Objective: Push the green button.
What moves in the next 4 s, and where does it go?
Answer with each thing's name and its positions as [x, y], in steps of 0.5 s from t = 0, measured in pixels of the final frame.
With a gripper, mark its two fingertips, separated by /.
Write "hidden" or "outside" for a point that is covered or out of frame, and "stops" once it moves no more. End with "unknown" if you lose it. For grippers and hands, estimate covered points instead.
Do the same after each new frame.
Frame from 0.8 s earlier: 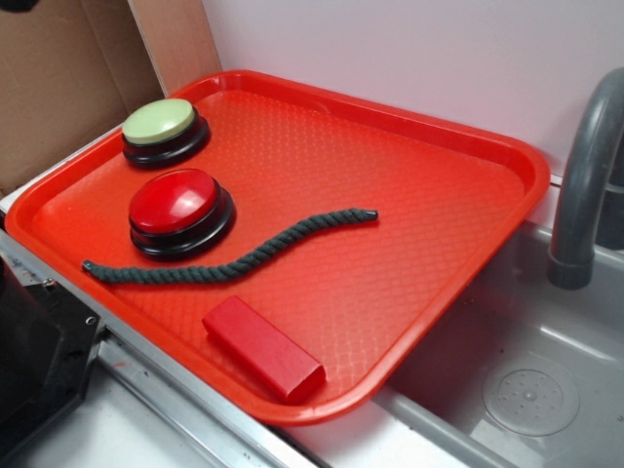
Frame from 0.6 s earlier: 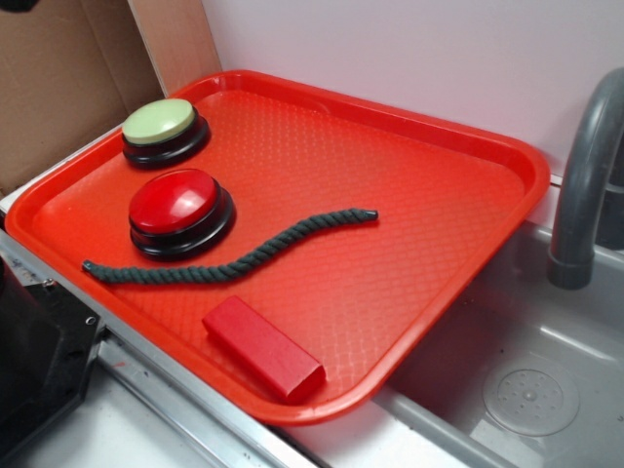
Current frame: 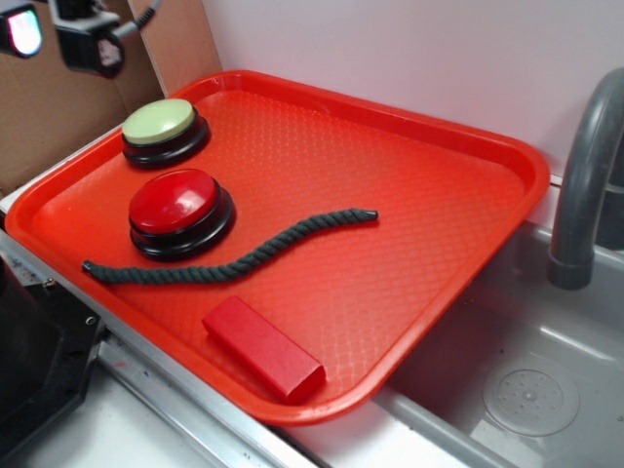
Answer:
robot's right gripper: [46, 63]/[113, 78] [119, 59]/[191, 64] [122, 89]/[188, 86] [120, 115]/[181, 109] [122, 122]/[183, 117] [88, 74]/[154, 76] [79, 56]/[145, 58] [67, 39]/[136, 43] [59, 27]/[130, 30]

